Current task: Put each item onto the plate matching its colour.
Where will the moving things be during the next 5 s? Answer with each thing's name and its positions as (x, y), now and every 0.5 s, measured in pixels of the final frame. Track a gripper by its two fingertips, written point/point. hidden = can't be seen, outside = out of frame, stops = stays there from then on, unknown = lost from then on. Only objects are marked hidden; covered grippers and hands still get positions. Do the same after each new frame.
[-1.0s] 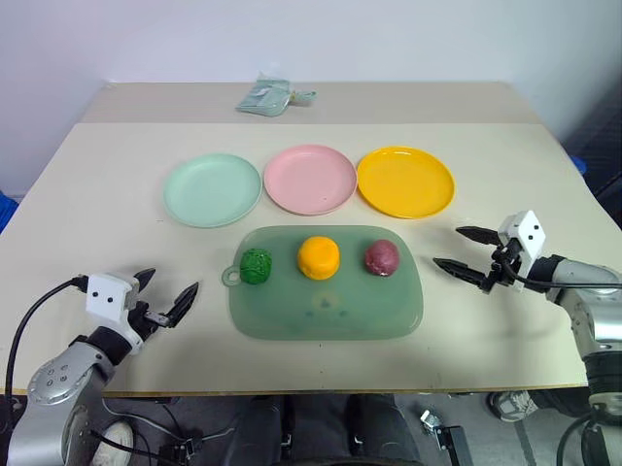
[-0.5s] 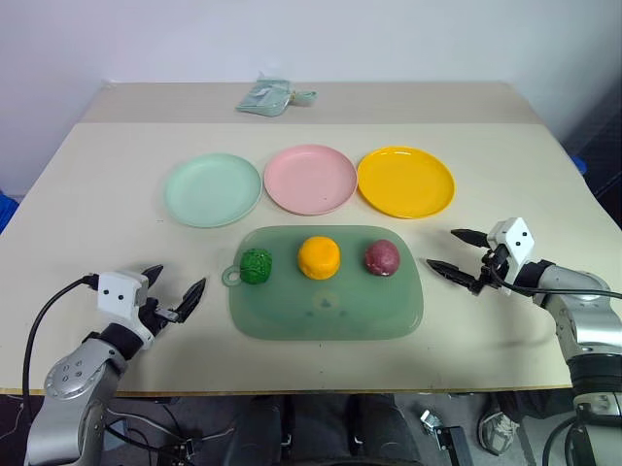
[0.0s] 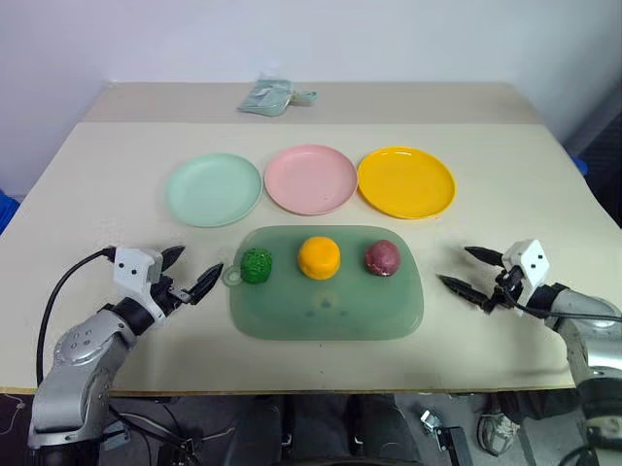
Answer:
bumpy green vegetable: (256, 266) (260, 265) (248, 219) (196, 179) (191, 183) (195, 185) (193, 186) (183, 189) (193, 186) stops
yellow-orange fruit: (319, 257) (319, 257) (325, 257) (325, 257) (322, 256) (322, 256) (320, 249) (405, 184) (415, 183) stops
round reddish-purple fruit: (382, 257) (382, 257) (387, 259) (387, 259) (385, 258) (385, 258) hidden (377, 256) (385, 257) (363, 235) (339, 208)
left gripper: (185, 247)/(224, 263) (249, 252)/(275, 284) (236, 217)/(259, 229) (191, 176)/(218, 182) (215, 210)/(249, 237) (254, 259)/(278, 295) (256, 280)/(278, 318) (278, 265)/(303, 304) (275, 263)/(303, 302) (257, 255)/(288, 289) (230, 249)/(266, 276)
right gripper: (464, 248)/(437, 275) (424, 263)/(406, 302) (407, 249)/(387, 290) (401, 219)/(376, 257) (386, 230)/(363, 266) (336, 231)/(317, 273) (328, 231)/(310, 264) (406, 172)/(387, 185) (391, 216)/(371, 253) (376, 208)/(354, 240) (366, 176)/(338, 205)

